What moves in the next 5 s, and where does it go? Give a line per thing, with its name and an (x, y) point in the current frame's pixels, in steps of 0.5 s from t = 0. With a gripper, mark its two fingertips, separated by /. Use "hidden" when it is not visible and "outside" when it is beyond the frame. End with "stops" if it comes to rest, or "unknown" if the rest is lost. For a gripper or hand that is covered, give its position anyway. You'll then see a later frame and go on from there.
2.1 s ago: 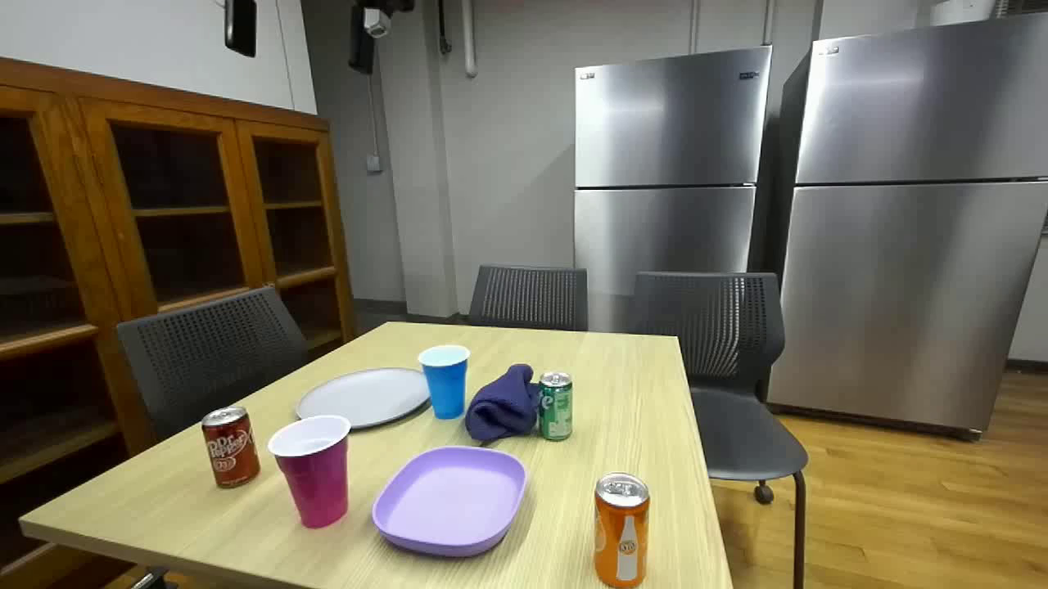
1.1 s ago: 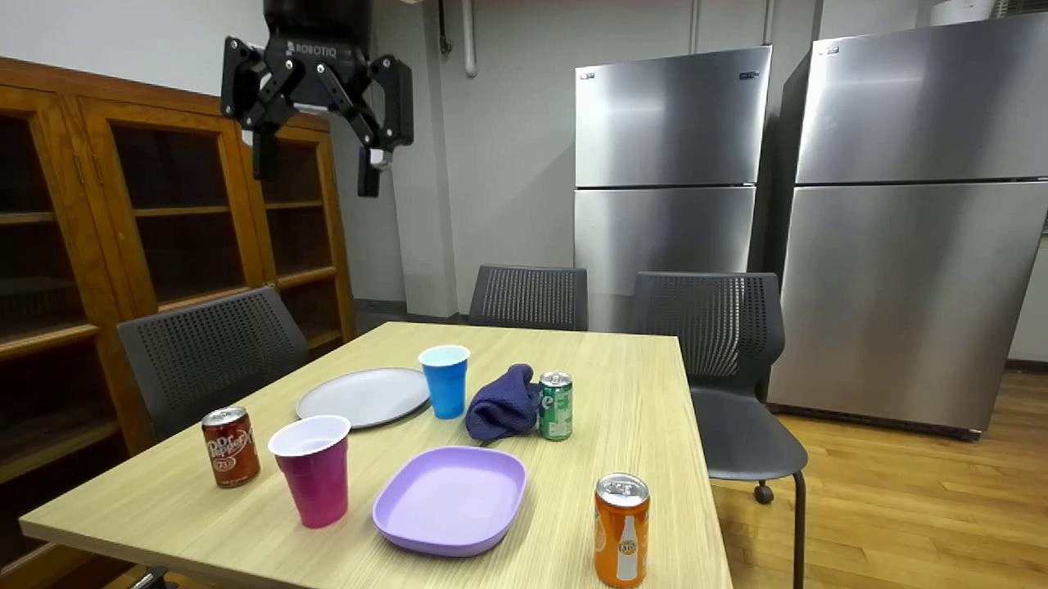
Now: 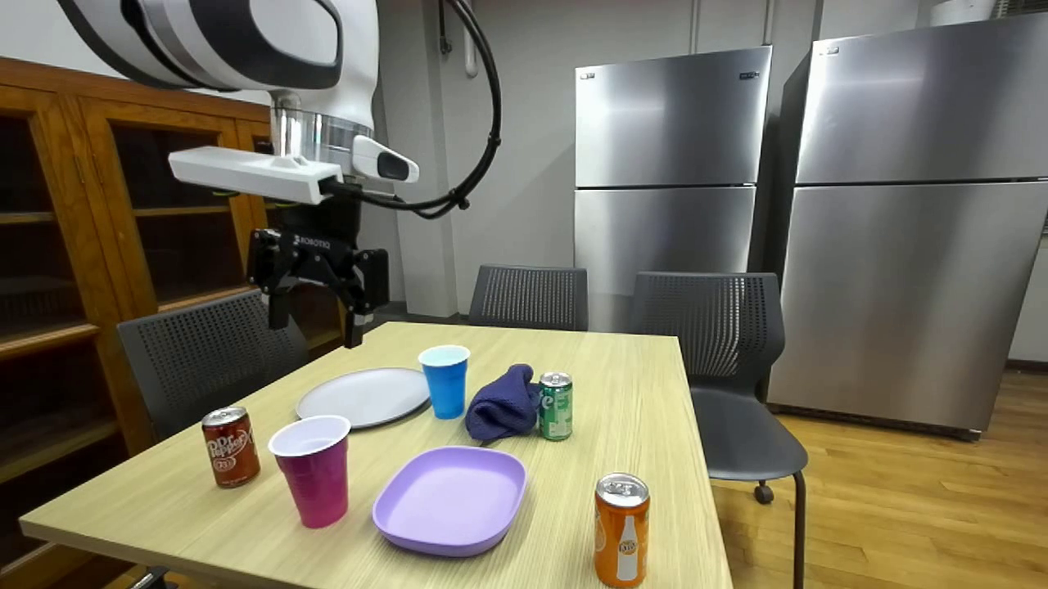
pink plastic cup: (314, 470) (314, 470) (314, 470) (314, 470) (314, 470) (314, 470) (316, 465) (321, 442) (327, 419) (329, 394) (330, 382)
gripper: (350, 346)/(281, 329) (357, 397)/(293, 381) (362, 427)/(302, 412) (367, 449)/(309, 435) (368, 464)/(311, 452) (359, 469)/(321, 461) (342, 467)/(339, 466) (345, 453)/(343, 453) (351, 413)/(349, 413) (350, 385)/(348, 385) (353, 376)/(351, 375)

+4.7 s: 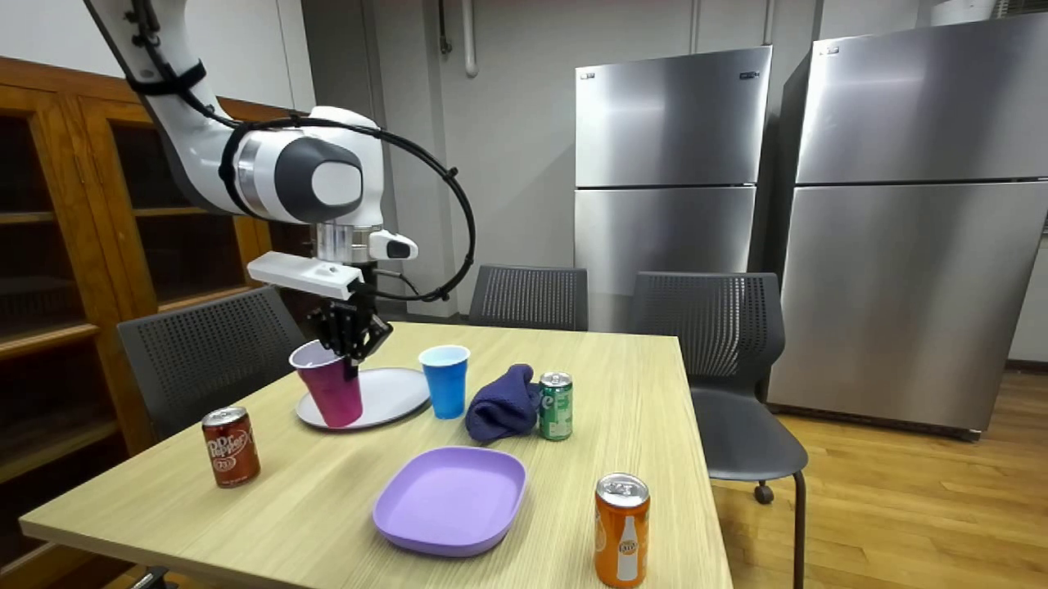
pink plastic cup: (329, 383) (331, 382) (333, 382) (336, 386) (339, 389) (352, 388) (365, 386) stops
gripper: (351, 378)/(349, 377) (354, 374)/(352, 374) (354, 379)/(352, 379) (357, 382)/(356, 382) (358, 386)/(354, 384) (370, 384)/(340, 374) (380, 366)/(337, 353) (398, 336)/(352, 323) (403, 326)/(355, 313) (403, 327)/(355, 314) (423, 329)/(378, 317)

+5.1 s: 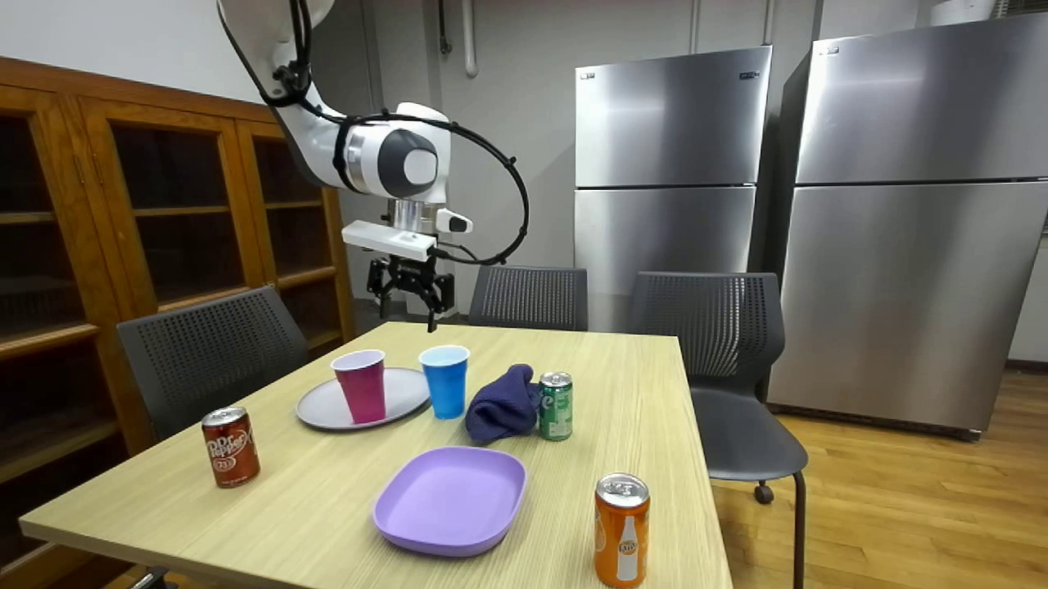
blue plastic cup: (445, 380) (445, 380) (445, 380) (446, 379) (450, 378) (453, 372) (446, 358) (424, 334) (405, 338) (398, 359) (396, 364)
gripper: (430, 330)/(386, 318) (442, 333)/(401, 323) (444, 344)/(404, 336) (443, 356)/(412, 349) (437, 357)/(429, 355) (442, 352)/(440, 352) (436, 334)/(434, 334) (409, 314)/(407, 314) (387, 319)/(385, 319) (383, 338)/(380, 338) (387, 340)/(376, 341)

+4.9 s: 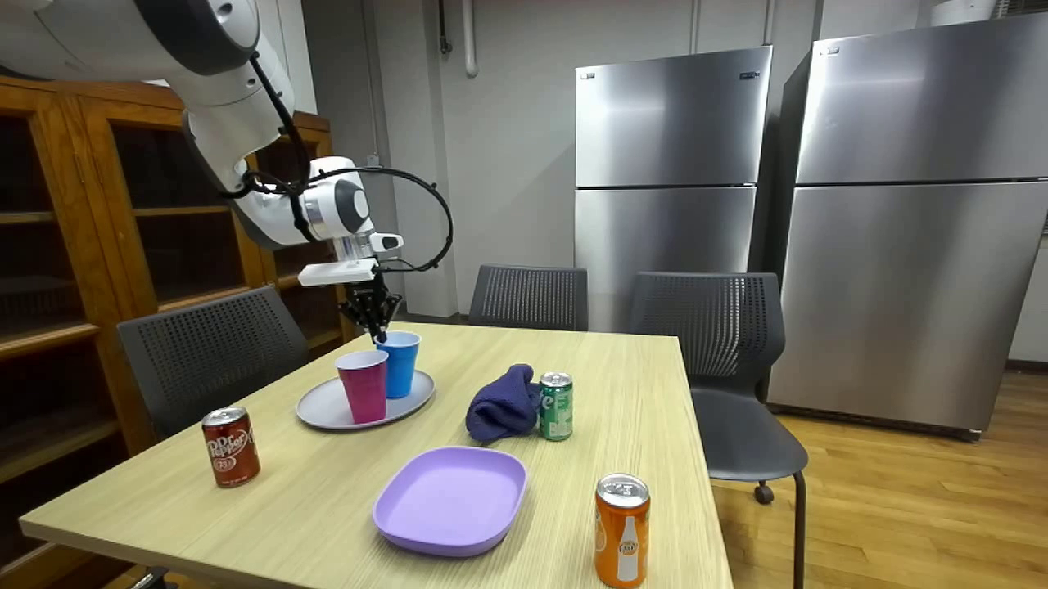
gripper: (384, 340)/(379, 341) (396, 327)/(369, 330) (423, 289)/(384, 292) (461, 282)/(422, 280) (497, 303)/(457, 300) (526, 317)/(483, 314) (561, 341)/(516, 338) (561, 343)/(517, 341) (563, 354)/(518, 352) (571, 370)/(526, 366) (573, 380)/(530, 375)

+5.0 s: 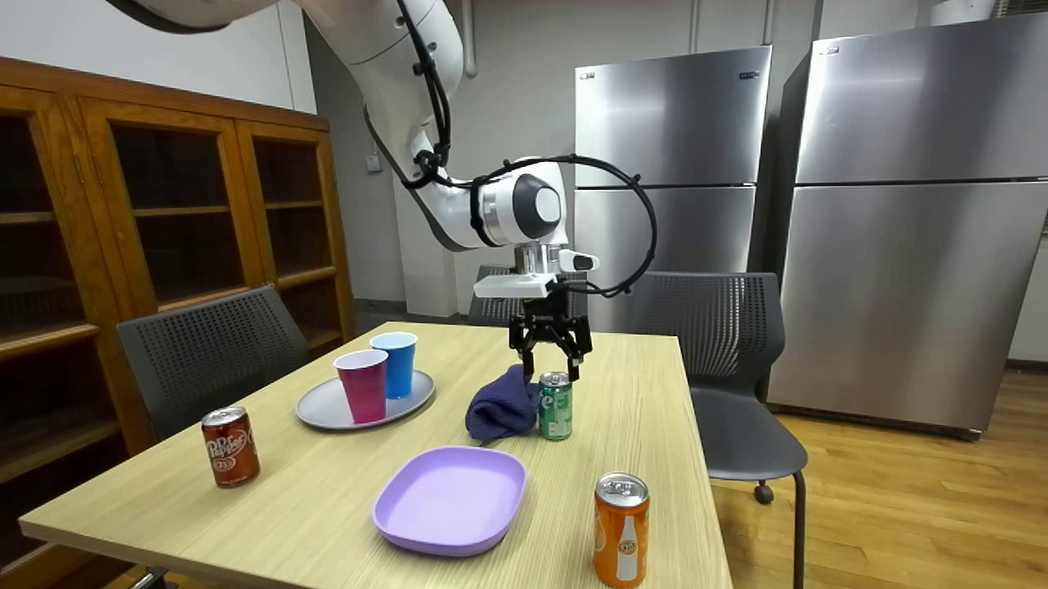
green soda can: (555, 406) (555, 406) (555, 406) (555, 406) (557, 406) (558, 404) (549, 388) (524, 380) (494, 390) (479, 409) (470, 430)
gripper: (573, 380)/(530, 375) (579, 383)/(538, 376) (582, 383)/(541, 376) (581, 388)/(540, 381) (576, 393)/(544, 387) (573, 394)/(545, 388) (570, 376)/(540, 371) (542, 363)/(509, 360) (512, 372)/(474, 371) (502, 391)/(461, 392) (492, 412)/(452, 413)

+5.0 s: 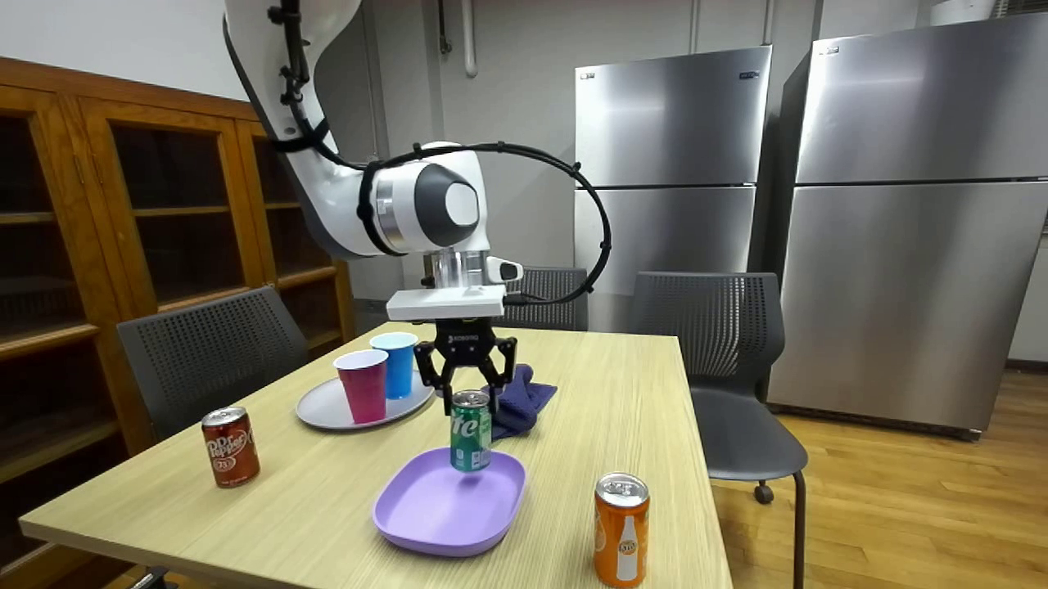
gripper: (492, 412)/(452, 413) (485, 421)/(445, 422) (496, 405)/(437, 407) (514, 375)/(454, 378) (556, 384)/(491, 385) (575, 391)/(510, 393) (586, 395)/(520, 396) (630, 412)/(557, 416) (649, 442)/(572, 448) (647, 469)/(568, 476) (649, 494)/(568, 500)

